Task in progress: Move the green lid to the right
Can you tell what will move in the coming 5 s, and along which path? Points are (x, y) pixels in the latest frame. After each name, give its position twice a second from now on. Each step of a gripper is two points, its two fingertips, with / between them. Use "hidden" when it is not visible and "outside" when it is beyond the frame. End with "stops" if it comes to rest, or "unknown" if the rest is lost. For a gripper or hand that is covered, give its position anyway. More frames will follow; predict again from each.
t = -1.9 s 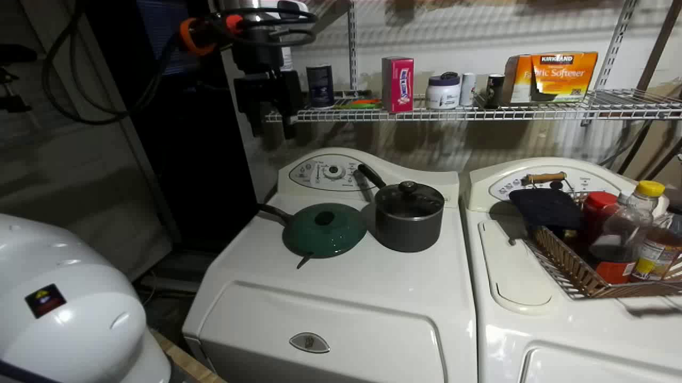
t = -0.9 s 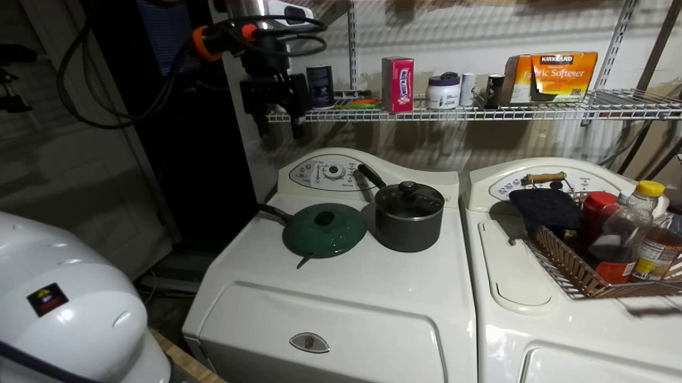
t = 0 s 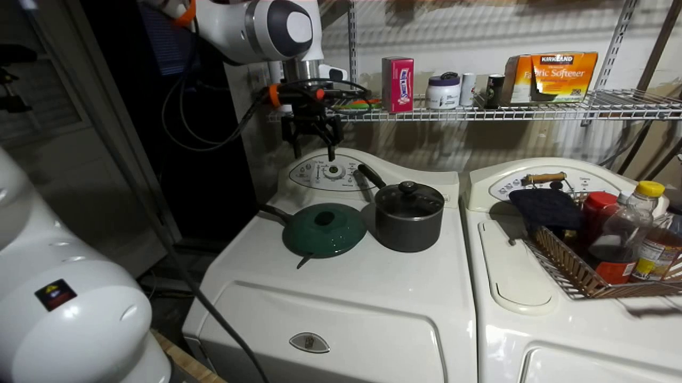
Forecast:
gripper: (332, 159)/(301, 158) (332, 162)/(302, 160) (335, 169)/(305, 167) (336, 190)/(307, 187) (335, 201)/(307, 196) (337, 207)/(311, 201) (337, 216)/(312, 209) (338, 219)/(313, 212) (333, 222)/(317, 217) stops

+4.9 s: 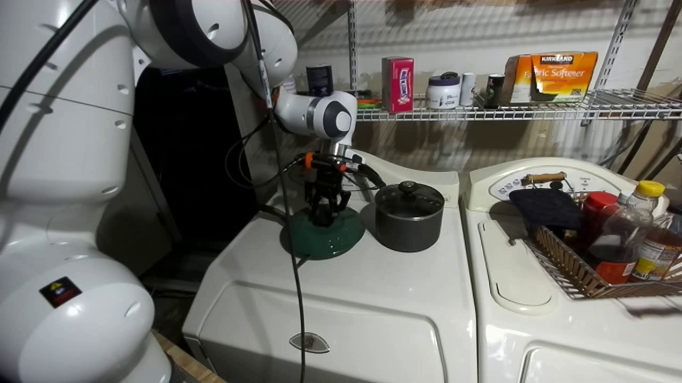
green lid: (322, 231) (315, 230) (314, 224) (314, 214) (316, 197) (324, 188) (332, 180) (341, 192) (376, 202) (404, 203) (437, 213)
gripper: (330, 224)/(315, 219) (324, 221)/(308, 217) (323, 218)/(307, 214) (322, 207)/(306, 202) (322, 187)/(305, 183) (333, 173)/(316, 169) (340, 172)/(323, 167) (347, 185)/(330, 179) (383, 194)/(366, 185) (409, 198)/(394, 184) (444, 202)/(431, 186)

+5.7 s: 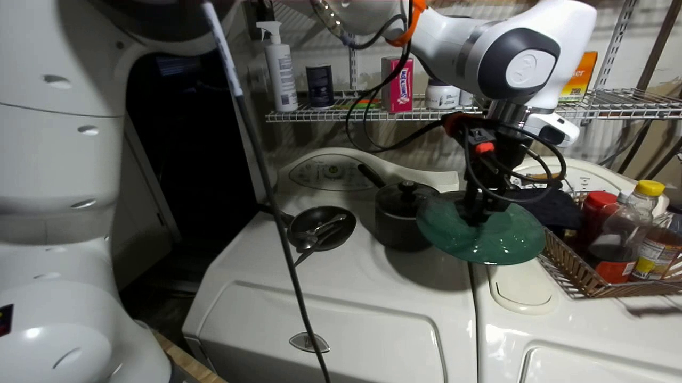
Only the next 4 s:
green lid: (481, 228) (493, 245) (493, 254) (498, 259) (499, 266) stops
gripper: (480, 222)/(468, 206) (492, 240)/(482, 224) (492, 248)/(482, 233) (497, 254)/(486, 239) (499, 260)/(488, 246) (494, 262)/(484, 248) (501, 254)/(487, 236) (499, 225)/(474, 206) (467, 196)/(434, 188)

